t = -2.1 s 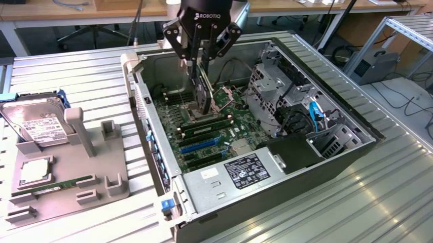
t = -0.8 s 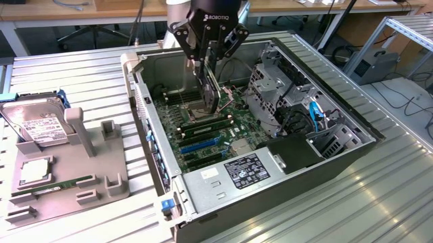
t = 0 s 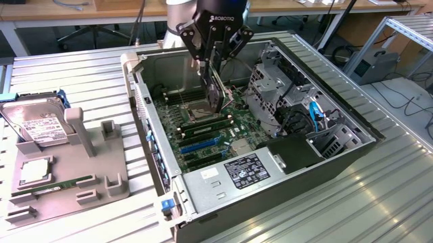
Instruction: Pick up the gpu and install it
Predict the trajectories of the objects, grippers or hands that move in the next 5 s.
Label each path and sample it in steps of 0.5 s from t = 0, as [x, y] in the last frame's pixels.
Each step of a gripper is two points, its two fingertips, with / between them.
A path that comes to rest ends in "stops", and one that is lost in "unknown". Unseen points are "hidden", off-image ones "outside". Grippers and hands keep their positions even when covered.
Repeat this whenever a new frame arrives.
graphics card: [210, 81] [218, 81] [224, 80] stops
gripper: [215, 75]/[206, 76] [221, 75]/[213, 76] [229, 76]/[222, 77] stops

